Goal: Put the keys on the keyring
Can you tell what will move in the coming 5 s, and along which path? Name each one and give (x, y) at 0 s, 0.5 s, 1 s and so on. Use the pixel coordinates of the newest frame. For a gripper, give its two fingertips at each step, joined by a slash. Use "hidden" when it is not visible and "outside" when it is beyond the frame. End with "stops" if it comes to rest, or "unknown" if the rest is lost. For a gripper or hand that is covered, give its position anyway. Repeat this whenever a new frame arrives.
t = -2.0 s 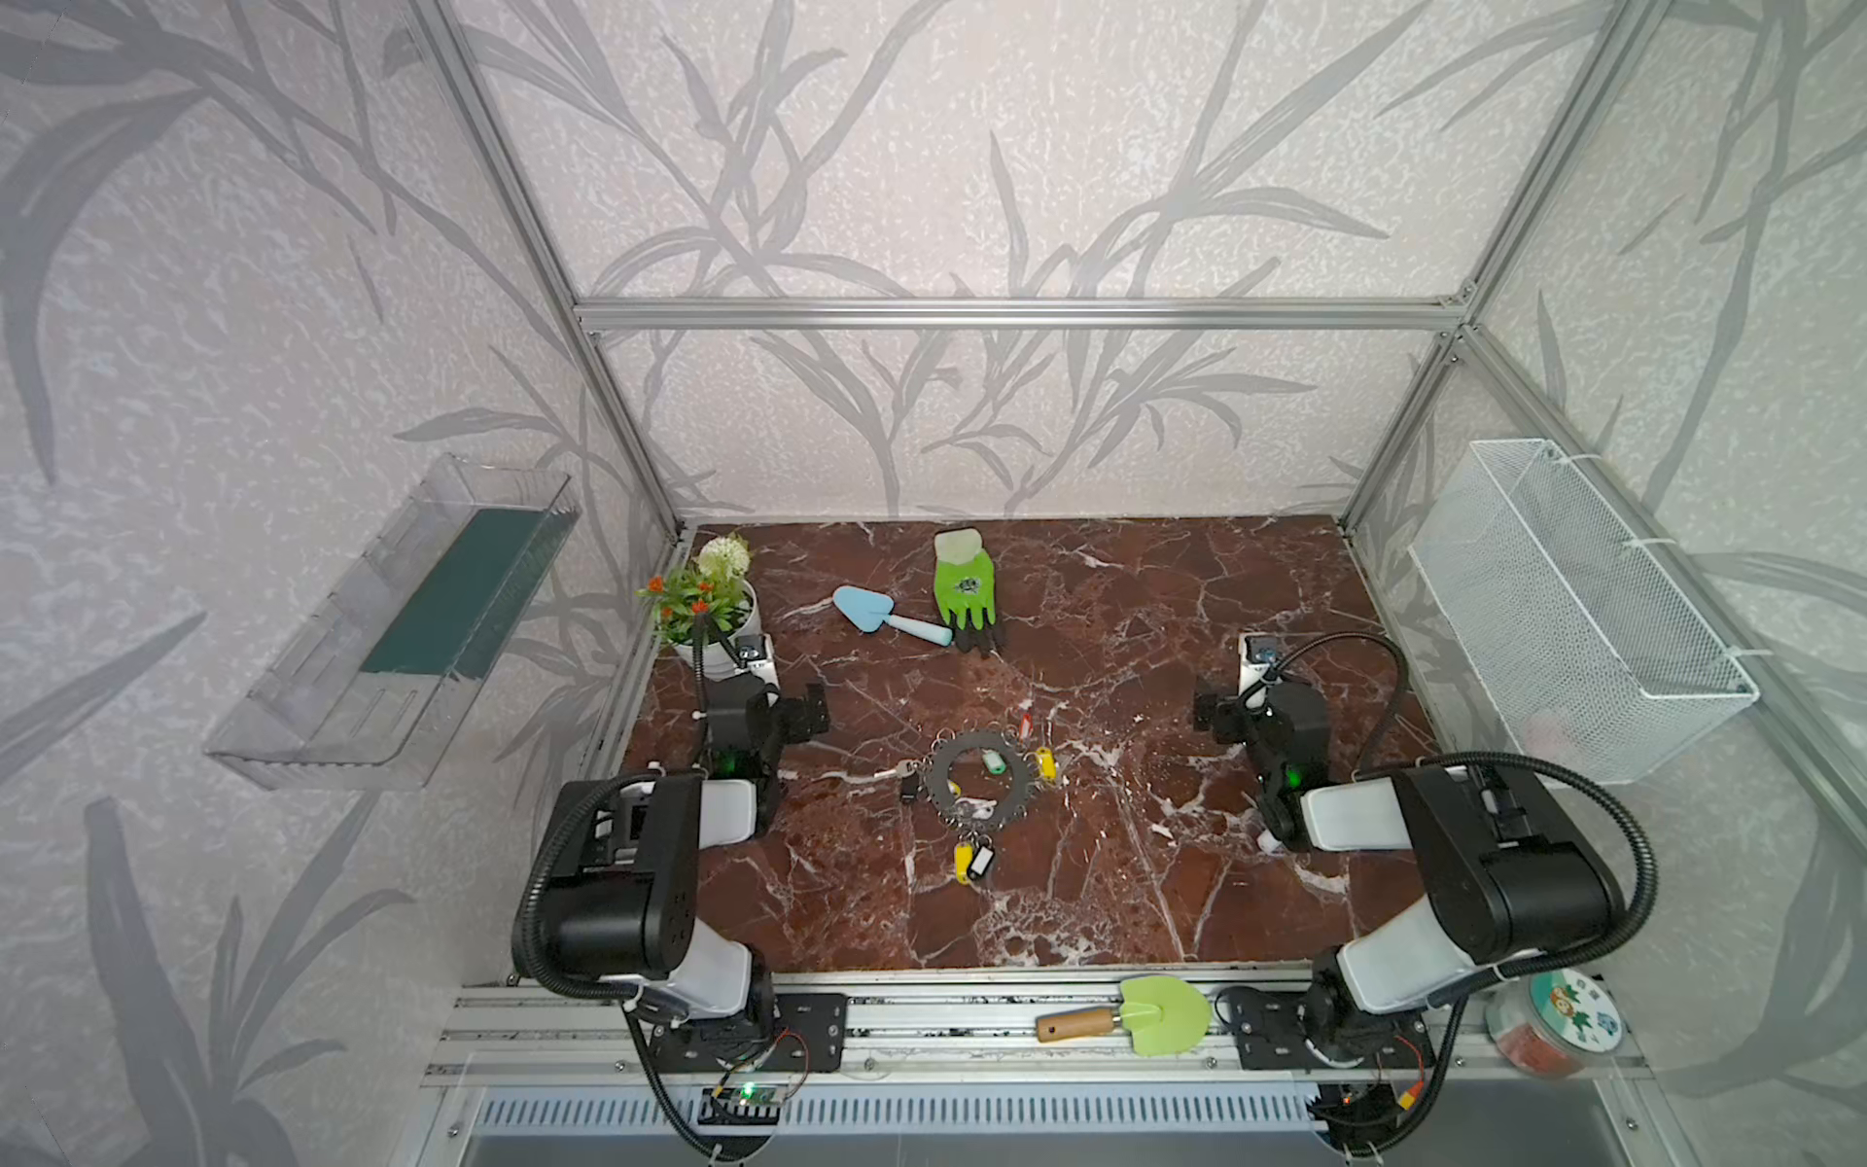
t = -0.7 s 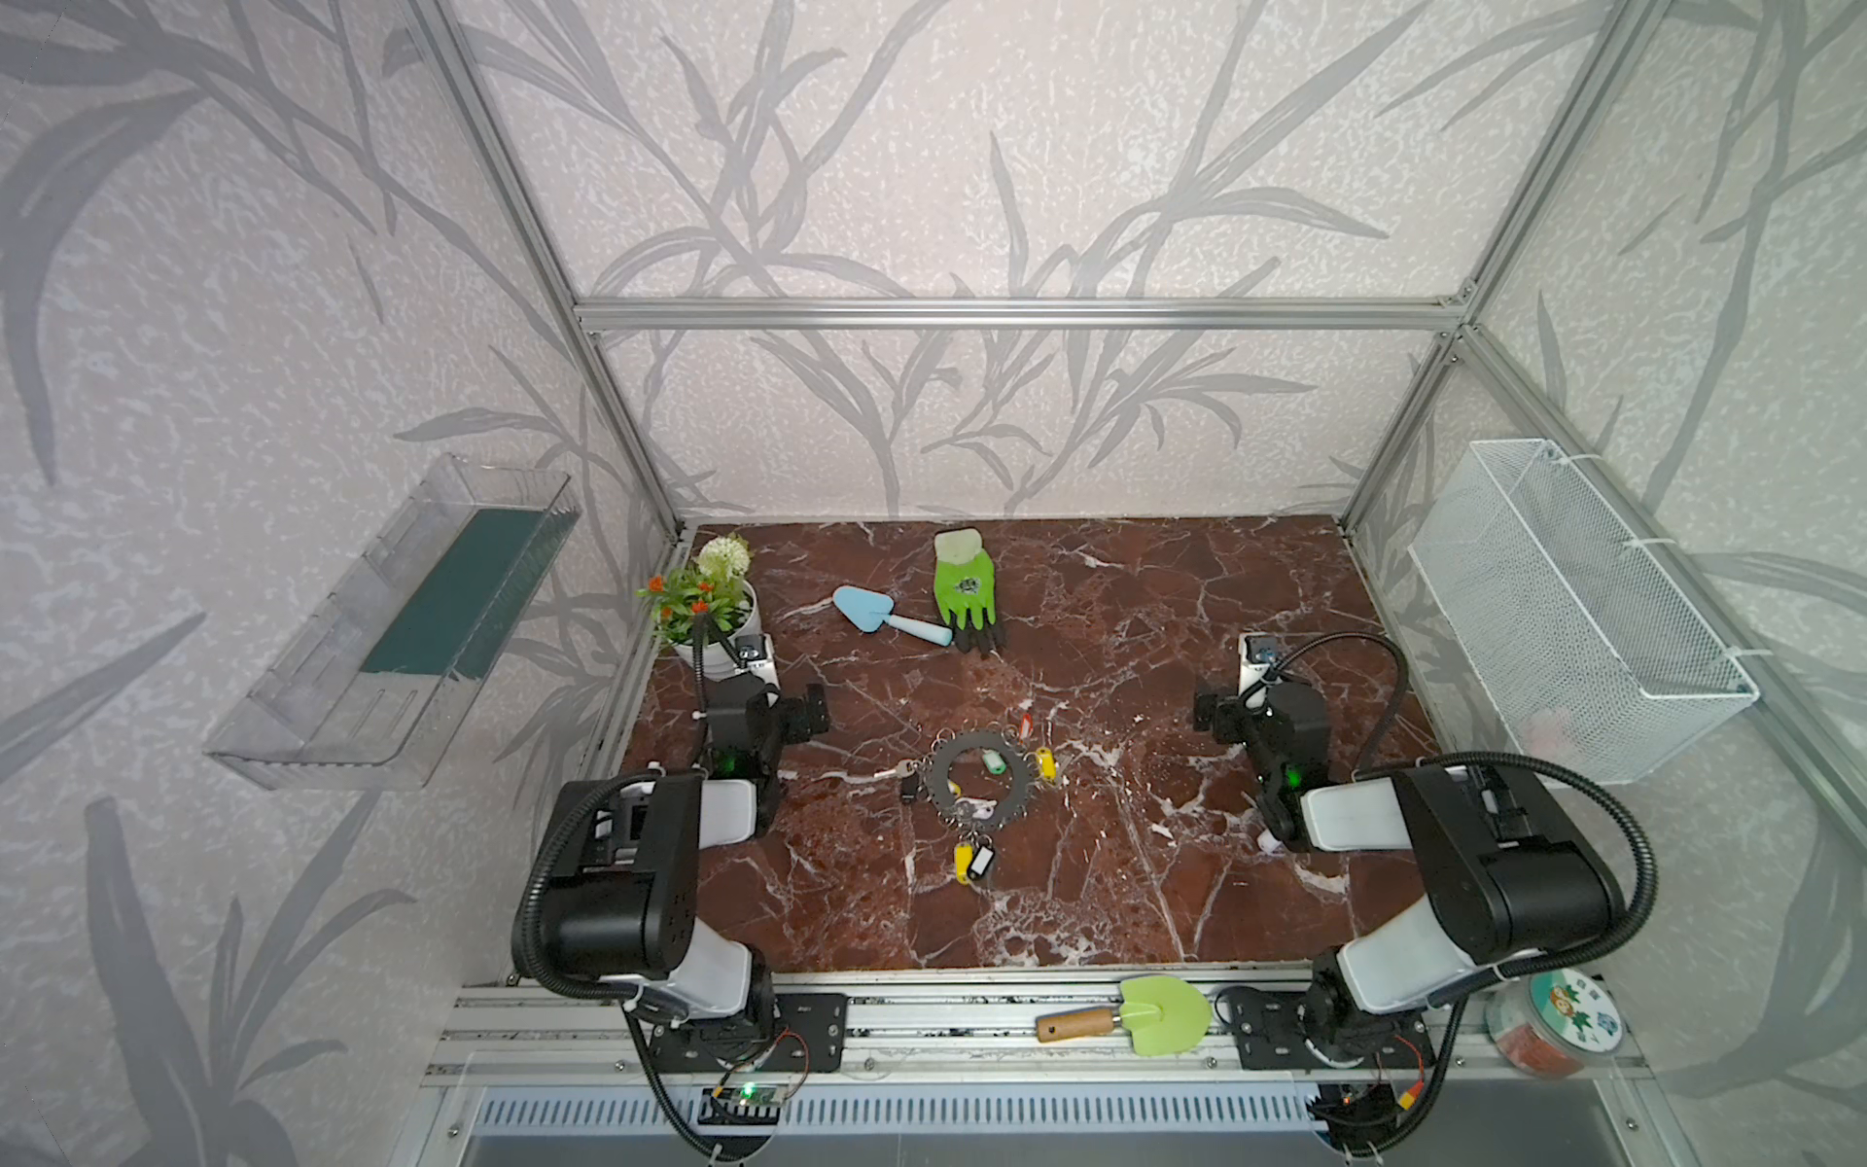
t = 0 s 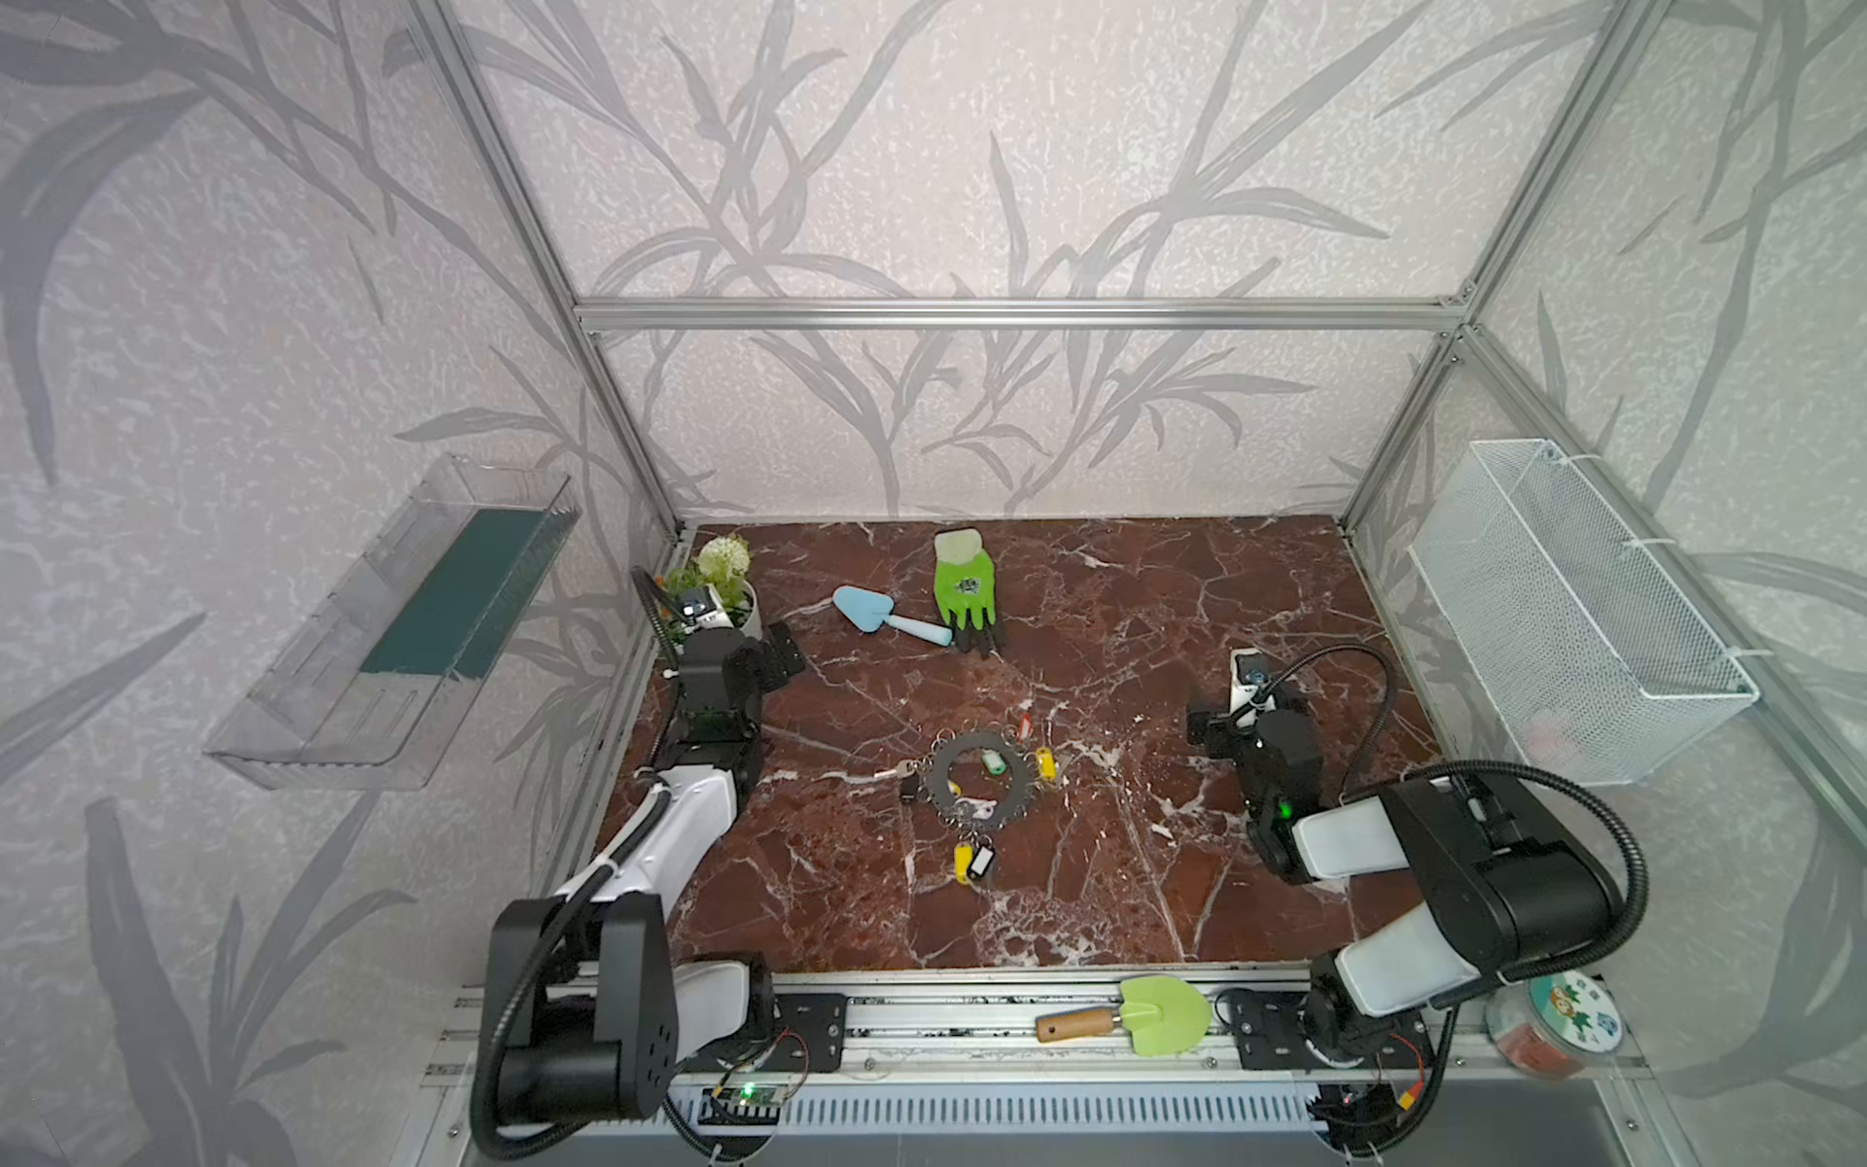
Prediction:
large metal keyring with tagged keys: (977, 782) (977, 782) (977, 782) (977, 782) (977, 782) (977, 782) (977, 782) hidden (998, 779) (1021, 770) (1012, 774)
robot's left gripper: (708, 648)/(778, 622) (736, 695)/(778, 641) (843, 741)/(890, 715) (957, 811)/(993, 825) (996, 807)/(1029, 821) (995, 820)/(1014, 828) (1001, 826)/(1001, 826) (1007, 765)/(1007, 765) (987, 727)/(987, 727) stops
robot's right gripper: (1198, 681)/(1270, 676) (1316, 588)/(1388, 627) (1163, 698)/(1225, 707) (1125, 745)/(1182, 741) (1121, 757)/(1176, 752) (1121, 757)/(1176, 753) (1121, 758)/(1176, 753) (1116, 727)/(1166, 723) (1107, 706)/(1151, 696) (1080, 718)/(1116, 691) (1051, 726)/(1079, 699)

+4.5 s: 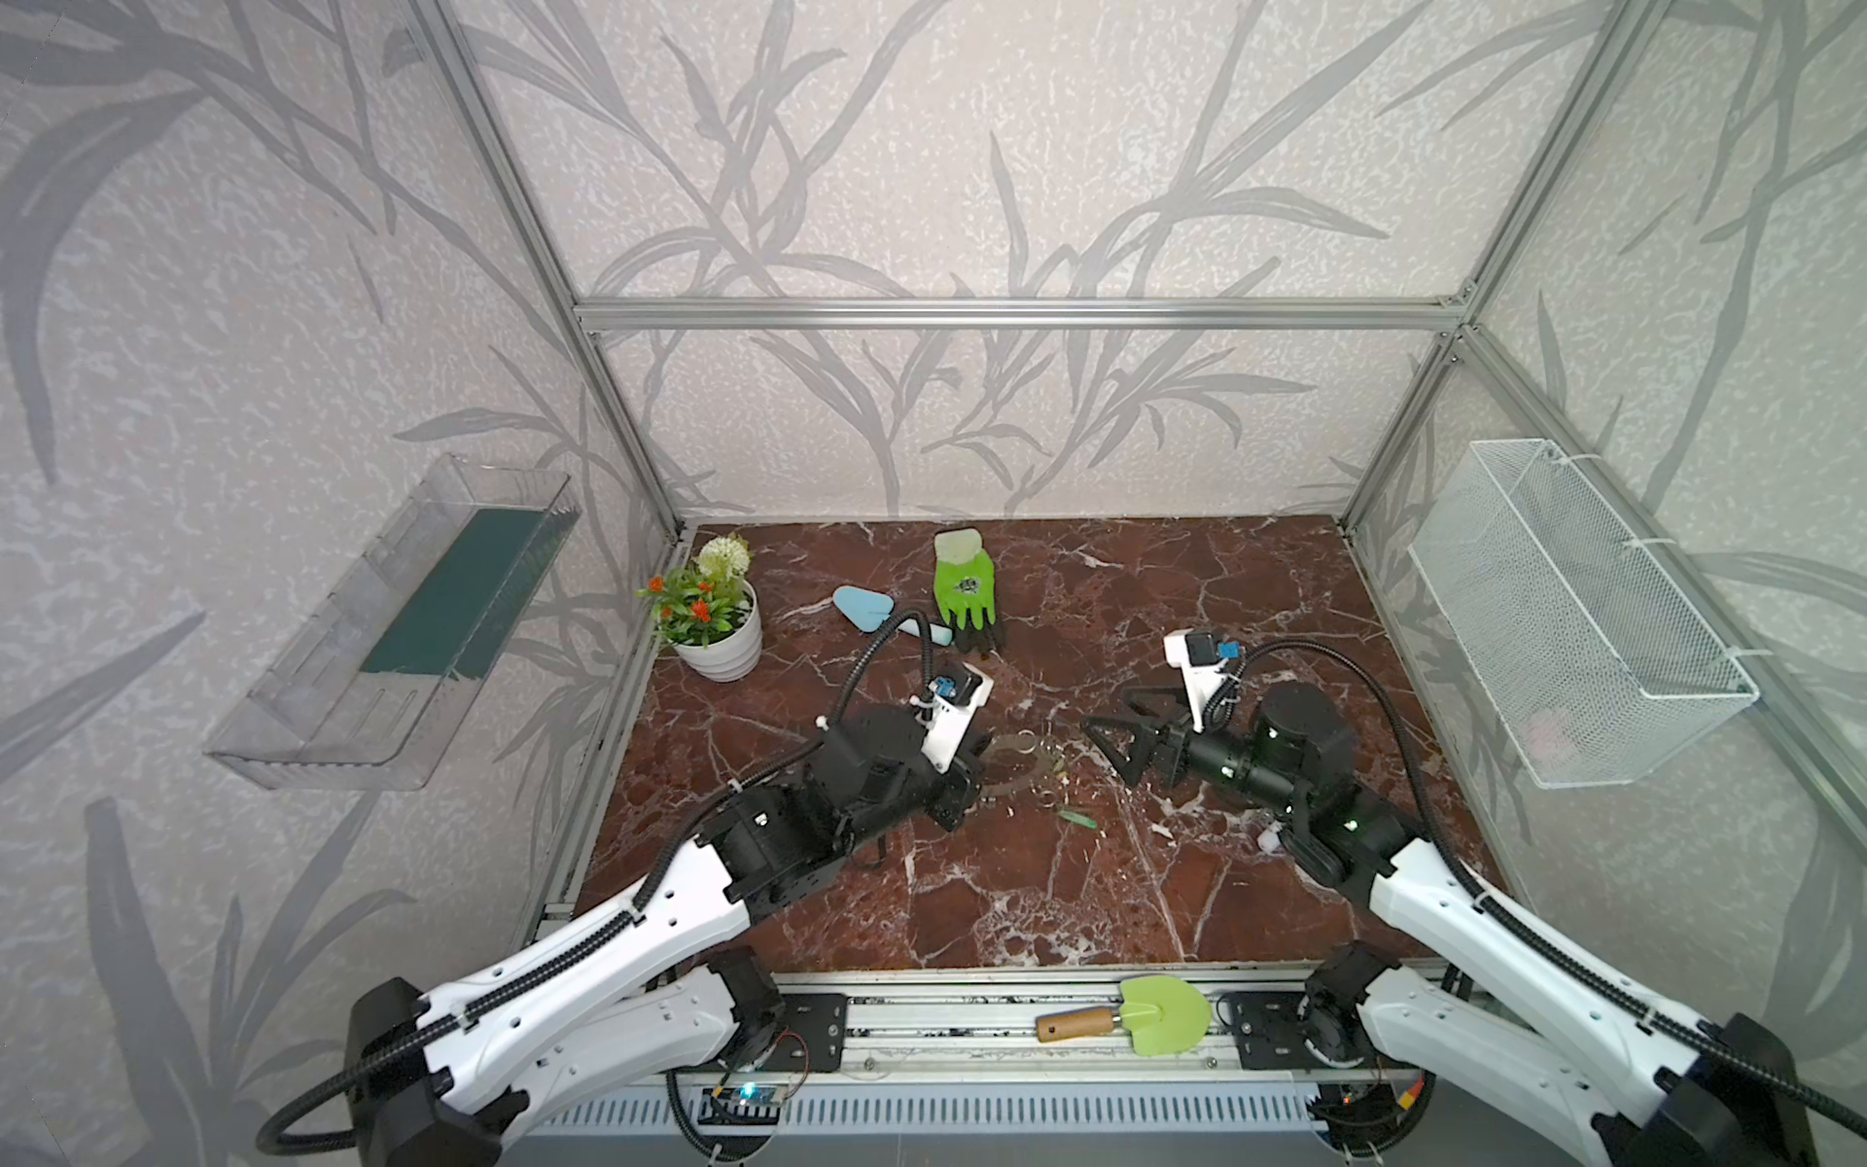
robot's left gripper: (990, 736)/(990, 736) (1000, 732)/(1000, 732) (1003, 725)/(1003, 725) (999, 719)/(999, 719) (996, 720)/(996, 720) (1001, 723)/(1001, 723) (1008, 734)/(1008, 734) (1021, 739)/(1021, 739) stops
robot's right gripper: (1080, 718)/(1116, 691) (1051, 726)/(1079, 699) (1037, 735)/(1051, 719) (1032, 737)/(1032, 736) (1035, 735)/(1035, 735) (1043, 732)/(1044, 731) (1049, 735)/(1065, 718) (1030, 753)/(1044, 733) (1025, 750)/(1030, 741) (1020, 750)/(1020, 750) (1025, 749)/(1035, 736)

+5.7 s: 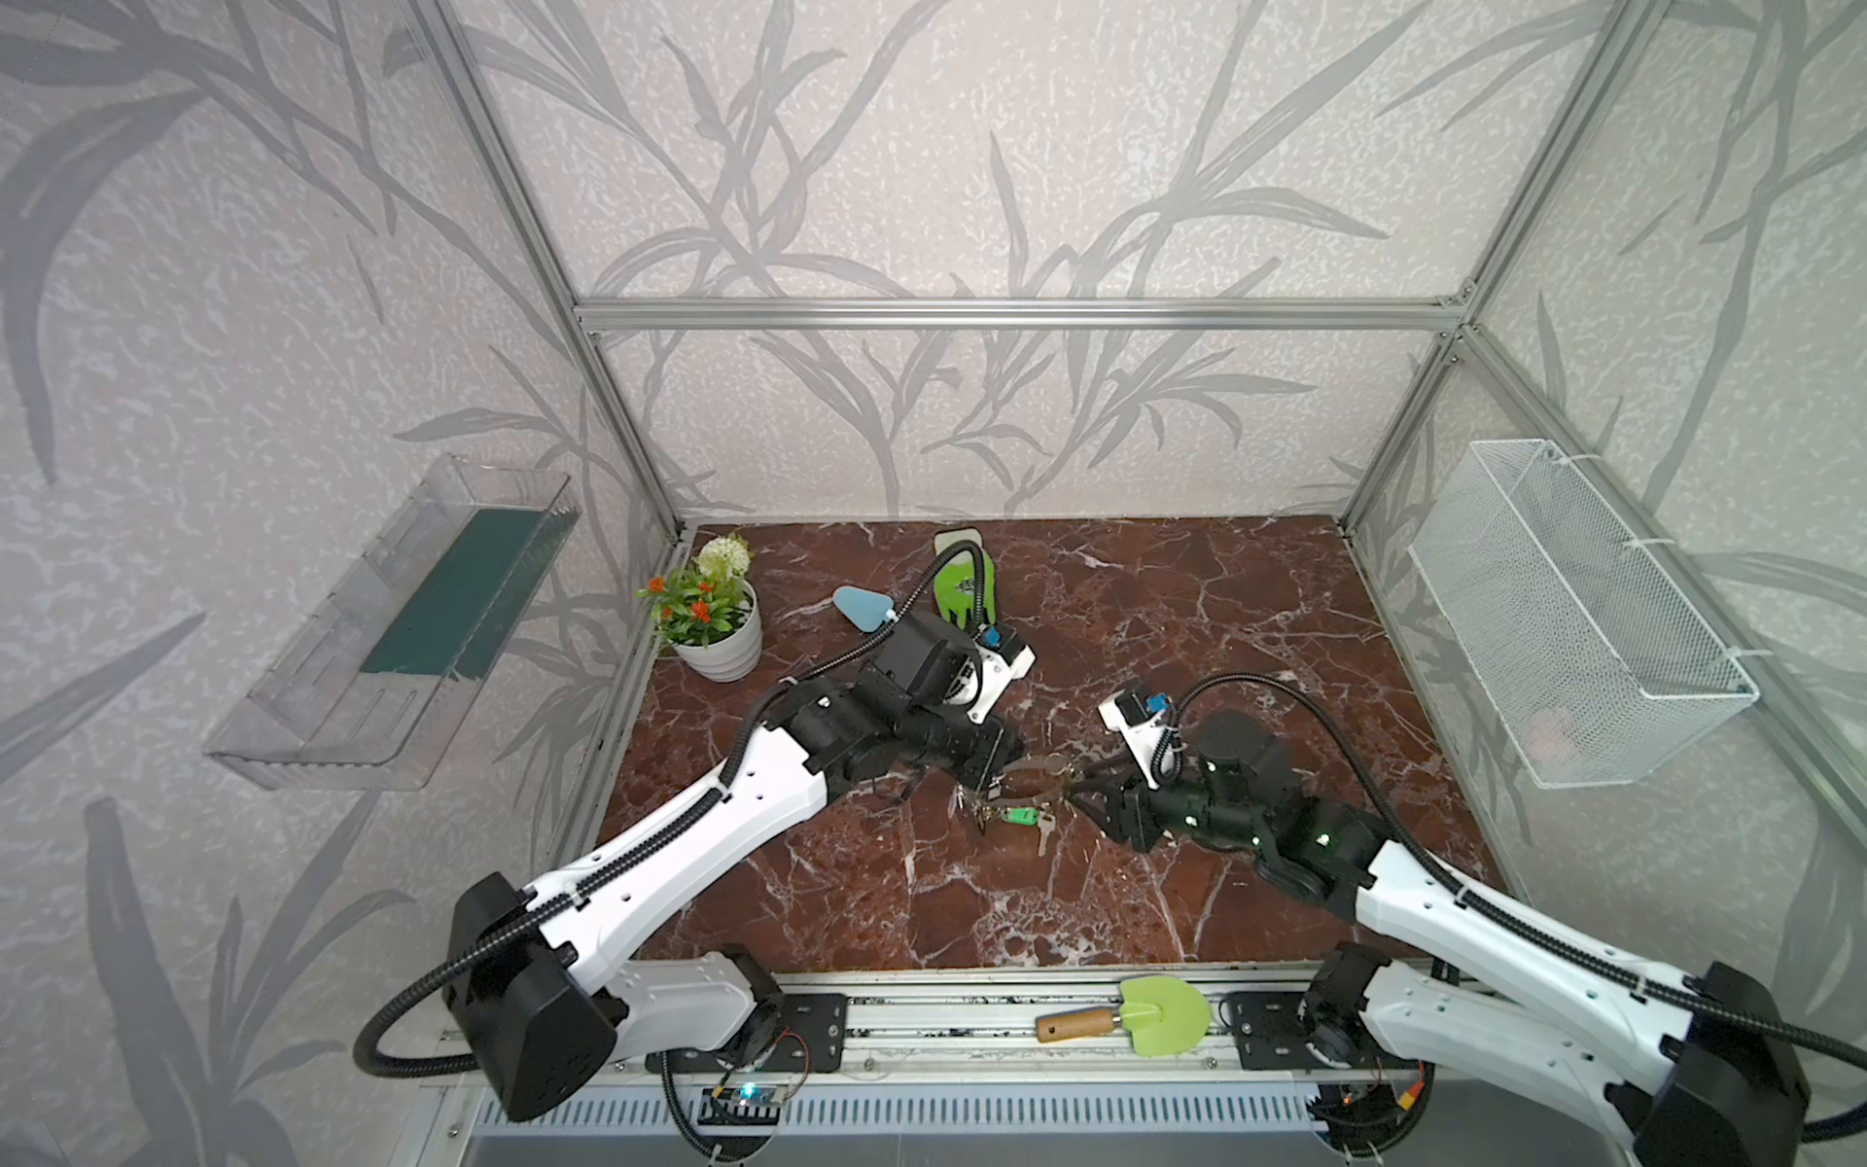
large metal keyring with tagged keys: (1006, 788) (1001, 788) (998, 788) (997, 789) (995, 790) (1001, 773) (1016, 770) (1026, 785) (1049, 789) (1067, 778) (1034, 782)
robot's left gripper: (1025, 751)/(1025, 751) (1022, 754)/(1022, 754) (1022, 754)/(1022, 754) (1019, 757)/(1019, 757) (1012, 764)/(1019, 768) (971, 714)/(1006, 735) (987, 671)/(1012, 690) (1026, 718)/(1040, 732) (1036, 746)/(1046, 759) (1030, 742)/(1047, 763) (986, 730)/(1005, 749)
robot's right gripper: (1060, 788)/(1078, 770) (1046, 781)/(1061, 768) (1042, 770)/(1050, 764) (1048, 759)/(1049, 758) (1048, 742)/(1048, 742) (1051, 718)/(1051, 718) (1052, 728)/(1052, 728) (1055, 730)/(1055, 730) (1056, 729)/(1056, 729) (1057, 717)/(1057, 716) (1055, 751)/(1055, 750)

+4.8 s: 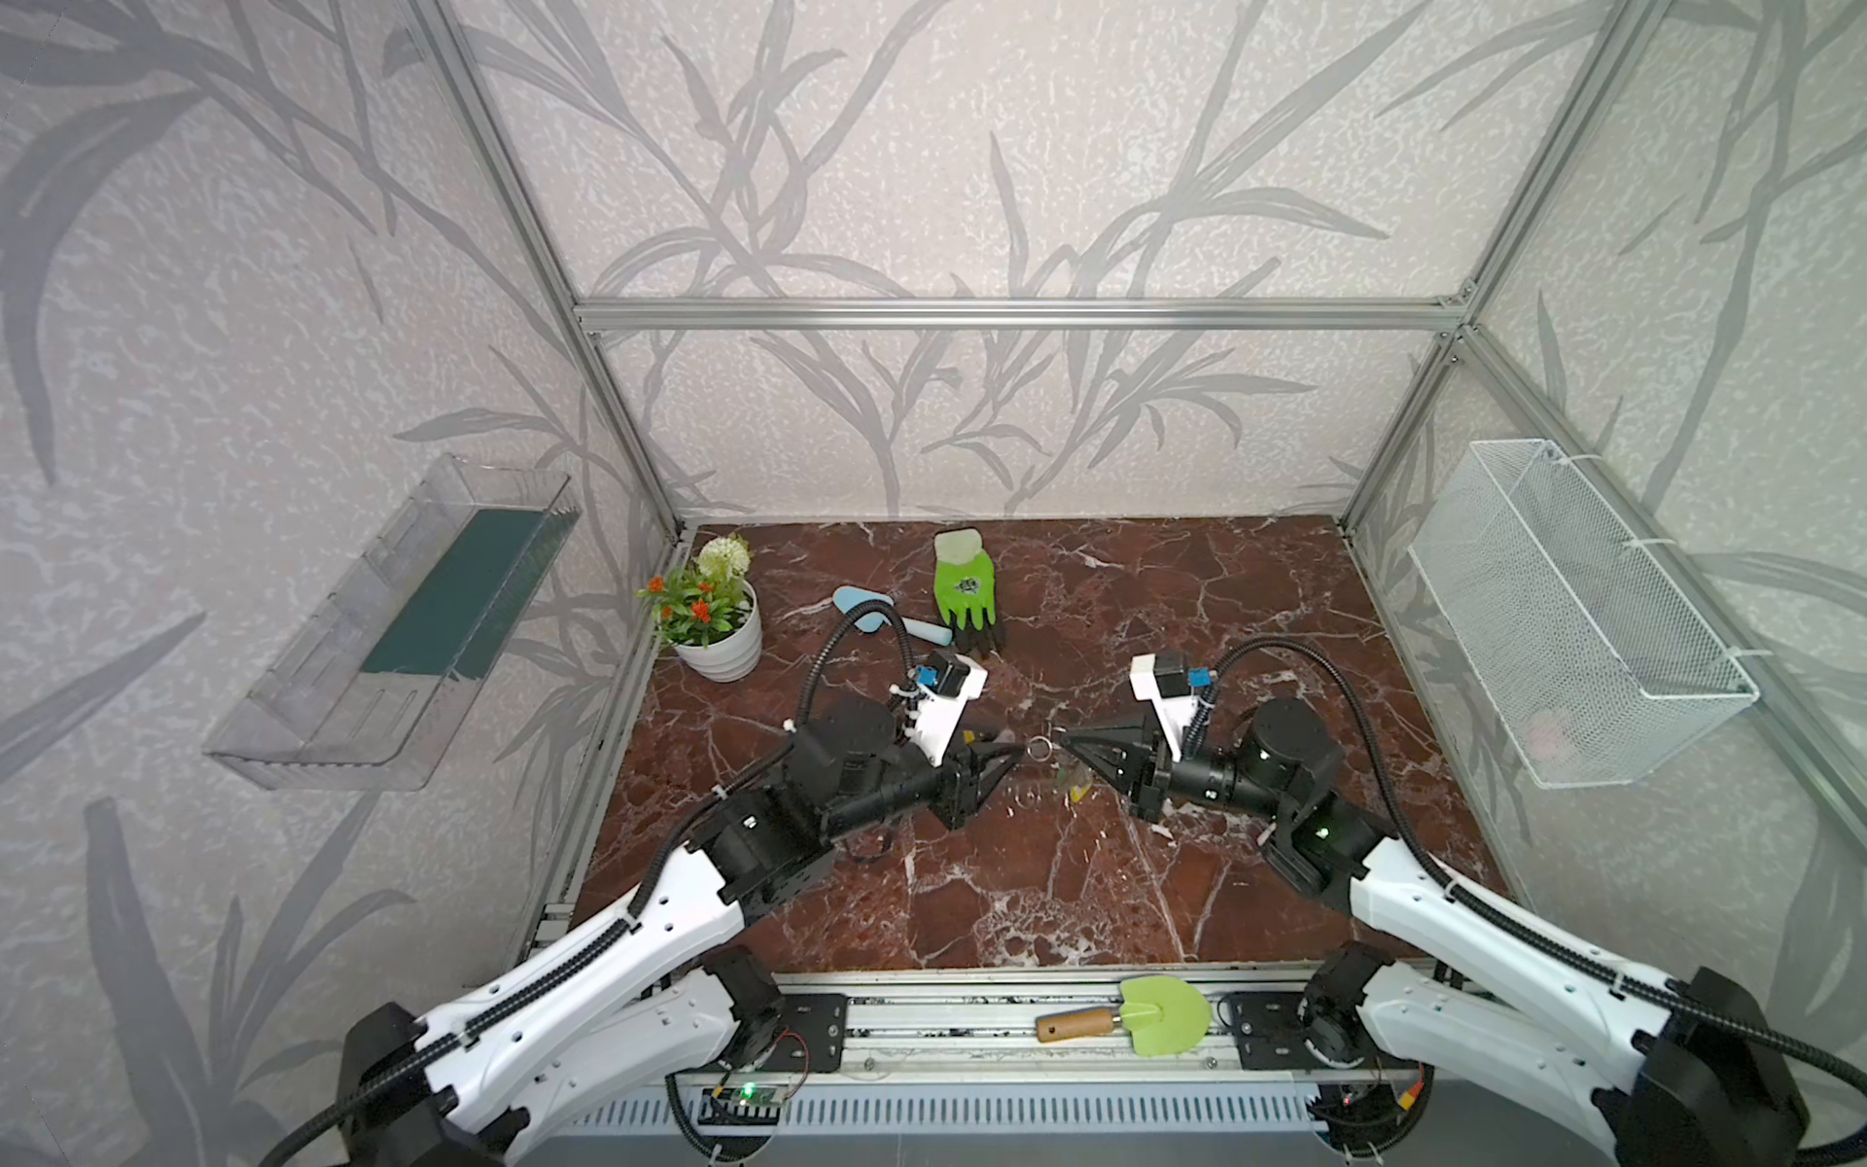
large metal keyring with tagged keys: (1050, 770) (1009, 799) (1044, 831) (1018, 794) (1009, 799) (1041, 829) (1021, 805) (1016, 809) (1007, 800) (1002, 792) (970, 792)
robot's left gripper: (1004, 732)/(1024, 750) (998, 755)/(1015, 787) (1030, 738)/(1039, 766) (1037, 762)/(1043, 790) (1046, 776)/(1048, 785) (1046, 774)/(1046, 774) (1035, 762)/(1035, 763) (1027, 770)/(1027, 770) (1027, 756)/(1027, 756) (1026, 734)/(1026, 734) (973, 734)/(973, 734)
robot's right gripper: (1059, 736)/(1059, 736) (1053, 764)/(1053, 764) (1052, 773)/(1052, 773) (1052, 771)/(1052, 771) (1051, 773)/(1051, 773) (1052, 771)/(1052, 767) (1068, 755)/(1072, 728) (1055, 750)/(1065, 716) (1060, 740)/(1078, 702) (1097, 733)/(1138, 699) (1080, 736)/(1125, 713)

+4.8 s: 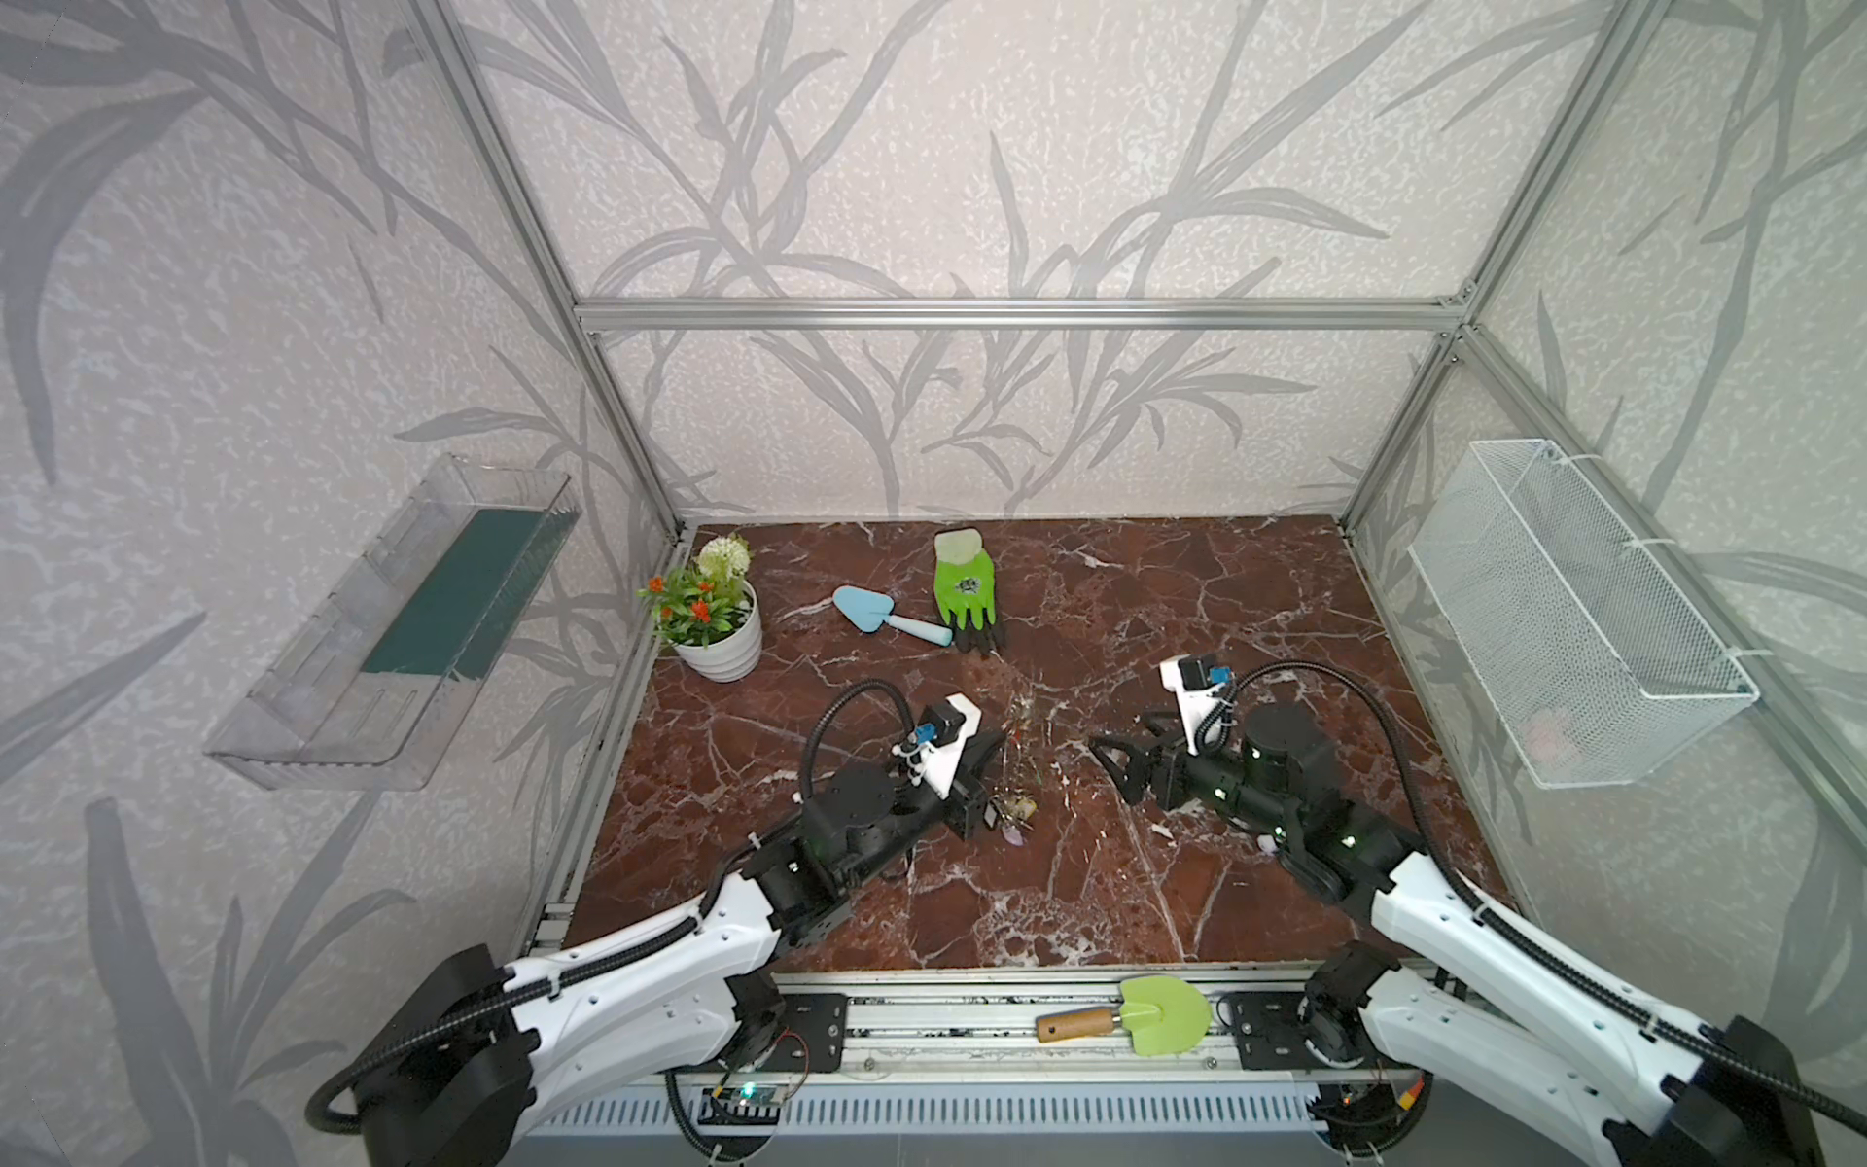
large metal keyring with tagged keys: (1006, 788) (916, 799) (887, 820) (969, 794) (1001, 776) (1006, 761) stops
robot's left gripper: (1005, 735)/(1005, 735) (922, 735)/(922, 735) (893, 750)/(893, 750) (1008, 744)/(1008, 744) (1054, 744)/(1054, 744) (1062, 732)/(1062, 732) (1058, 733)/(1068, 736) (1056, 717)/(1072, 721) (1035, 685)/(1057, 690) (938, 658)/(997, 682) (938, 680)/(996, 708)
robot's right gripper: (1088, 737)/(1134, 713) (1066, 732)/(1109, 710) (1066, 735)/(1106, 712) (1086, 741)/(1127, 716) (1107, 758)/(1151, 738) (1121, 755)/(1165, 740) (1124, 752)/(1166, 738) (1126, 749)/(1167, 737) (1141, 734)/(1189, 733) (1227, 753)/(1288, 791) (1239, 778)/(1287, 820)

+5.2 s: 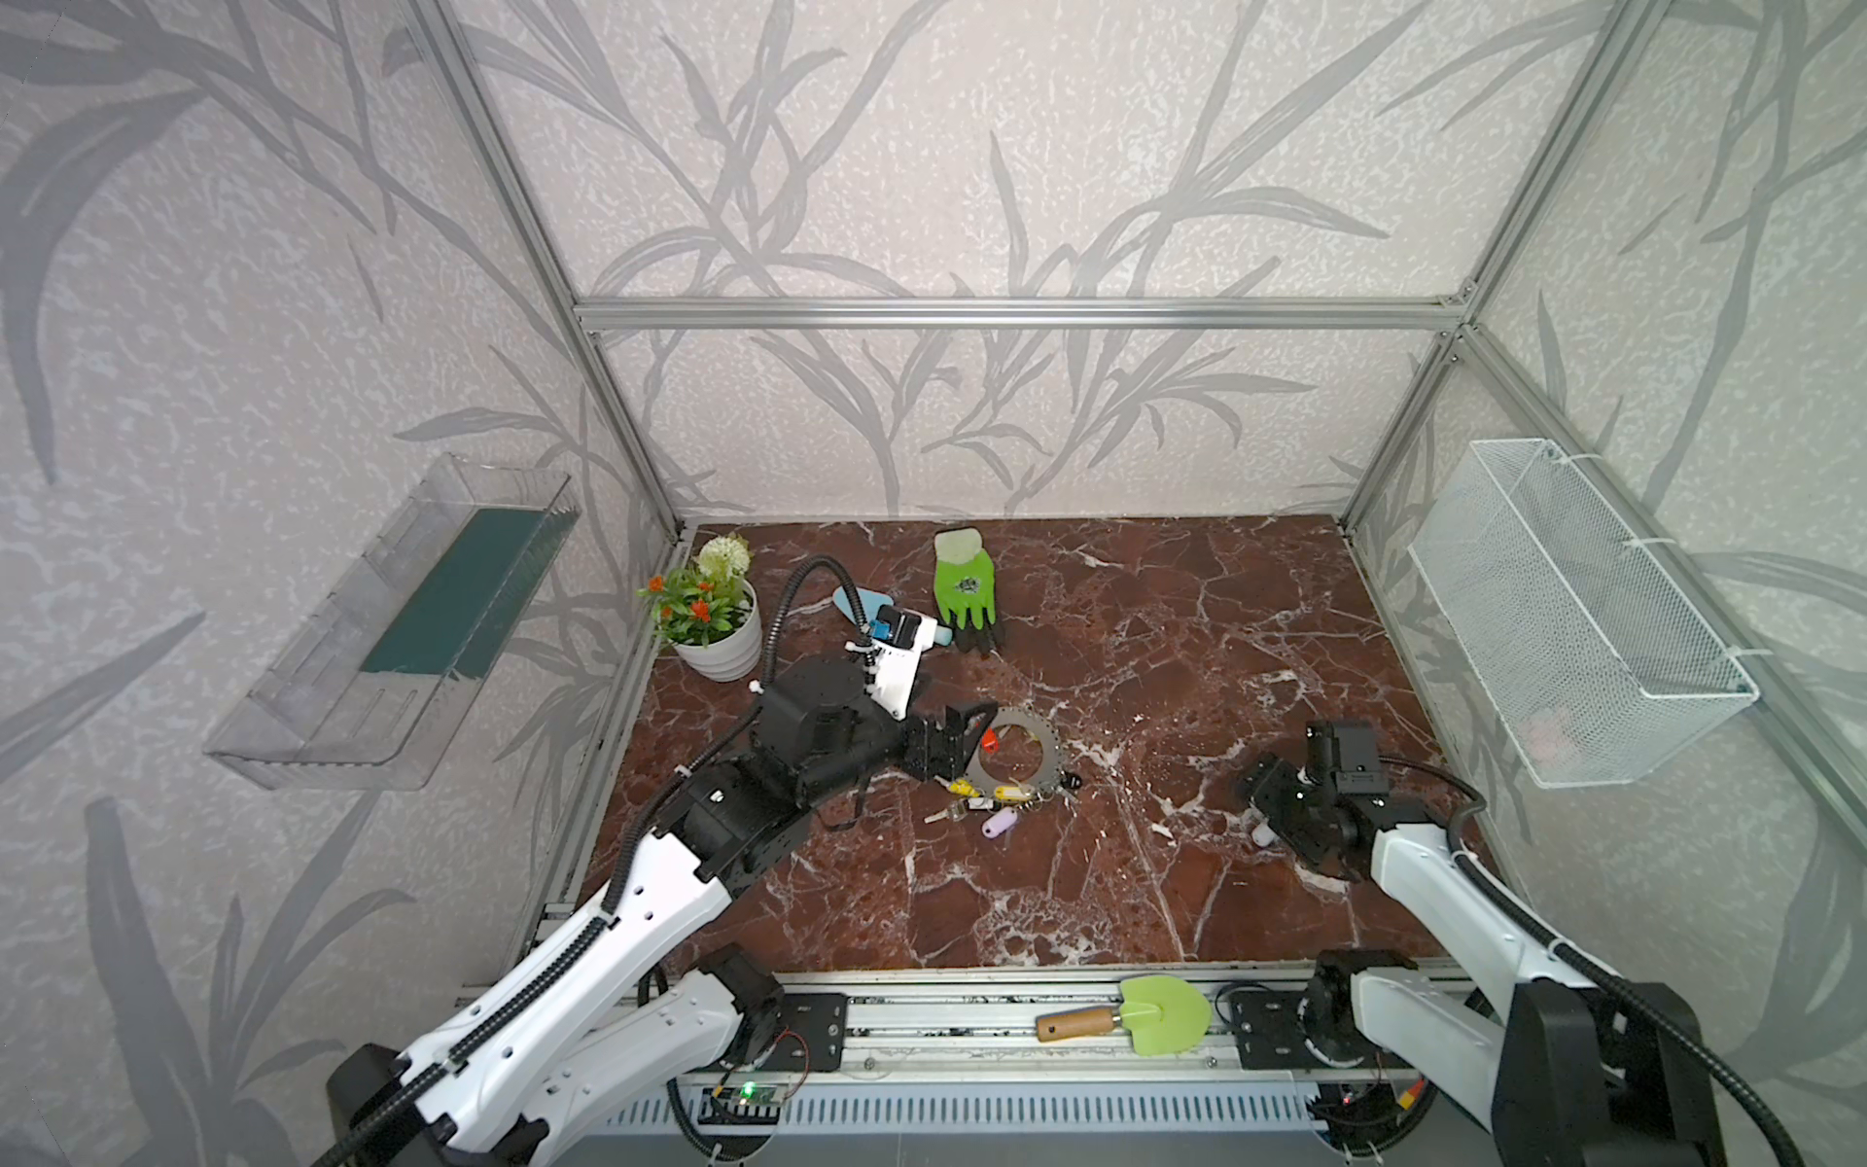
key with lilac tag: (1263, 834) (1217, 809) (1199, 799) (1199, 799) (1199, 799) (1199, 799) (1196, 773) (1144, 726) (1136, 734) (1132, 738) hidden
robot's left gripper: (937, 679)/(995, 707) (938, 679)/(995, 708) (940, 683)/(996, 711) (942, 684)/(997, 713) (942, 684)/(997, 713) (943, 684)/(997, 714) (943, 684)/(995, 714) (1041, 746)/(1072, 792) (1107, 754)/(1125, 794) (1121, 743)/(1131, 763) (1140, 738)/(1145, 749)
robot's right gripper: (1234, 775)/(1276, 816) (1187, 754)/(1215, 790) (1181, 739)/(1222, 752) (1193, 763)/(1219, 761) (1199, 766)/(1214, 764) (1205, 774)/(1209, 774) (1188, 746)/(1188, 746) (1155, 699)/(1155, 700) (1142, 717)/(1142, 717) stops

